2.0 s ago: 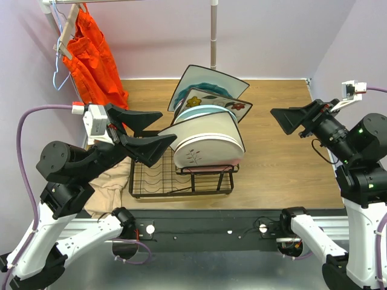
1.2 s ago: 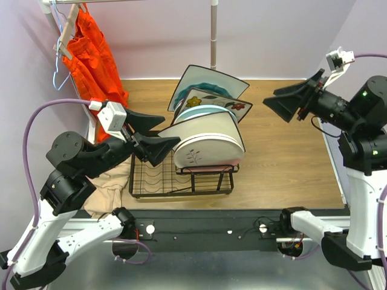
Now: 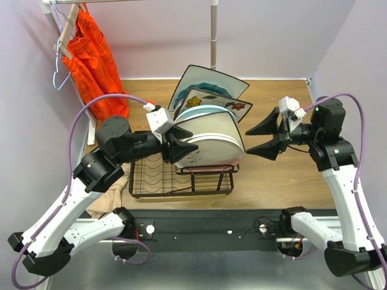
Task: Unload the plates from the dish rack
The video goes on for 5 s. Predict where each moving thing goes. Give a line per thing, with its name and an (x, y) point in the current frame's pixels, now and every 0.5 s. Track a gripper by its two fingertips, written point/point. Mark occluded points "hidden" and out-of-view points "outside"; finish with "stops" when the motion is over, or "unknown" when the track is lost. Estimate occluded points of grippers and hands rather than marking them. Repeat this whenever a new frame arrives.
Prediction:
cream and pink round plate: (209, 155) (209, 156) (210, 155) (210, 156) (209, 158) (209, 158) (209, 158) (209, 158) (209, 156) (210, 153) (212, 146)
robot's left gripper: (194, 135)/(199, 146) (194, 139)/(197, 145) (196, 140)/(198, 146) (196, 142)/(198, 151) (198, 145)/(200, 153) (198, 146)/(200, 154) (201, 145)/(203, 152) (201, 144)/(203, 151) (201, 142)/(203, 149) (194, 129)/(199, 141) (183, 123)/(189, 135)
robot's right gripper: (247, 151)/(245, 133) (231, 154)/(230, 141) (233, 155)/(233, 139) (235, 155)/(235, 139) (238, 160)/(237, 143) (233, 157)/(232, 144) (228, 158)/(228, 148) (226, 159)/(226, 149) (223, 154)/(223, 150) (225, 151)/(225, 147) (228, 143)/(229, 140)

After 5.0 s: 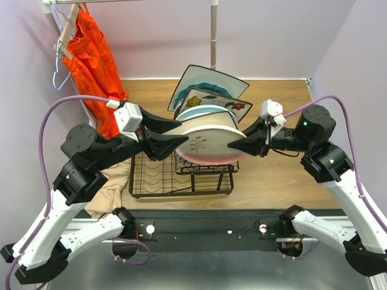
cream and pink round plate: (212, 146) (213, 143) (215, 125) (216, 103) (222, 55) (263, 21) (302, 27) (285, 82) (280, 92) (278, 96) (282, 94)
robot's left gripper: (183, 123)/(189, 135) (179, 123)/(185, 135) (171, 124)/(177, 137) (167, 125)/(173, 139) (168, 125)/(174, 139) (171, 125)/(177, 139) (176, 127)/(182, 140) (173, 133)/(179, 145) (166, 132)/(172, 144) (166, 132)/(173, 144) (168, 131)/(175, 143)
robot's right gripper: (228, 143)/(229, 140) (231, 140)/(232, 137) (235, 130)/(236, 126) (236, 105)/(237, 102) (236, 62)/(238, 62) (267, 27)/(269, 28) (327, 39)/(327, 42) (290, 96)/(290, 99) (286, 96)/(286, 98) (283, 100)/(283, 102) (290, 95)/(290, 100)

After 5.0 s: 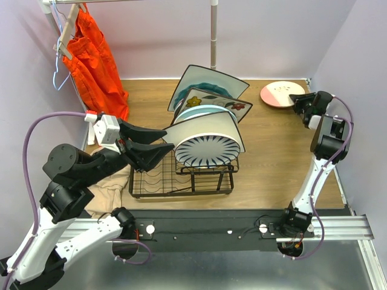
robot's left gripper: (168, 131)/(175, 143) (169, 130)/(176, 142) (170, 130)/(177, 141) (167, 130)/(176, 140) (167, 129)/(175, 140) (181, 132)/(188, 144) (191, 135)/(196, 145) (195, 139)/(198, 145) stops
robot's right gripper: (290, 95)/(290, 100) (297, 97)/(299, 104) (301, 103)/(303, 109) (311, 92)/(314, 99) (291, 78)/(298, 84) (280, 99)/(288, 96) (268, 128)/(273, 115) (257, 135)/(259, 119) (231, 149)/(231, 136) (218, 147)/(220, 136) (219, 144)/(220, 140)

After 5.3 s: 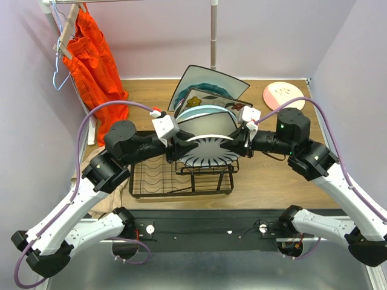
blue-striped round plate: (209, 151) (211, 150) (211, 146) (212, 142) (212, 136) (210, 131) (212, 119) (239, 76) (266, 34) (295, 7) (315, 46)
robot's left gripper: (196, 137)/(199, 144) (189, 127)/(196, 139) (182, 120)/(190, 133) (175, 118)/(184, 131) (175, 119)/(184, 132) (173, 120)/(181, 133) (171, 123)/(178, 137) (168, 125)/(175, 140) (167, 125)/(174, 140) (163, 128)/(170, 143) (167, 132)/(173, 147)
robot's right gripper: (221, 144)/(222, 140) (223, 144)/(225, 140) (225, 136)/(227, 132) (225, 136)/(226, 133) (227, 131)/(228, 128) (225, 127)/(226, 124) (222, 115)/(223, 113) (222, 86)/(224, 85) (230, 36)/(232, 37) (317, 3)/(317, 6) (324, 54)/(324, 56)

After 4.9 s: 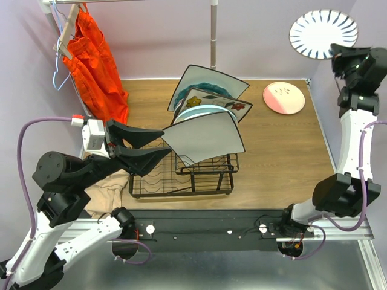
blue-striped round plate: (323, 34) (287, 76) (261, 103) (254, 103) (249, 105) (247, 108) (247, 110) stops
robot's left gripper: (165, 131)/(171, 146) (168, 134)/(175, 148) (165, 137)/(171, 151) (164, 136)/(171, 149) (167, 134)/(174, 147) (168, 133)/(175, 147) (166, 134)/(173, 147) (167, 133)/(174, 147) (168, 133)/(175, 147) (165, 129)/(173, 140) (171, 124)/(179, 133)
robot's right gripper: (332, 45)/(331, 47) (298, 93)/(299, 95) (271, 107)/(272, 108) (264, 103)/(265, 105) (256, 109)/(256, 111) (255, 109)/(258, 115) (257, 115)/(260, 120) (258, 119)/(261, 124) (256, 116)/(261, 123) (259, 112)/(268, 122) (258, 93)/(269, 95)

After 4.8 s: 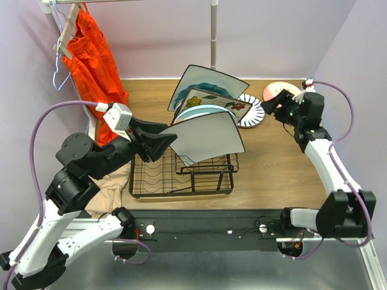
plain white square plate with dark rim: (205, 137) (205, 137) (205, 137) (205, 137) (205, 137) (205, 137) (205, 138) (205, 138) (205, 138) (206, 136) (207, 129)
robot's left gripper: (169, 125)/(177, 134) (173, 122)/(181, 131) (173, 116)/(182, 123) (176, 108)/(184, 118) (180, 108)/(187, 119) (183, 113)/(190, 122) (180, 115)/(187, 124) (179, 116)/(186, 125) (181, 116)/(188, 124) (181, 115)/(188, 123) (176, 113)/(183, 121)
robot's right gripper: (261, 103)/(272, 109) (256, 87)/(265, 84) (247, 102)/(251, 89) (246, 134)/(243, 113) (234, 131)/(230, 114) (224, 131)/(222, 119) (218, 134)/(218, 124) (216, 135)/(217, 126) (216, 130)/(217, 127) (218, 129)/(218, 126) (219, 121)/(220, 118)

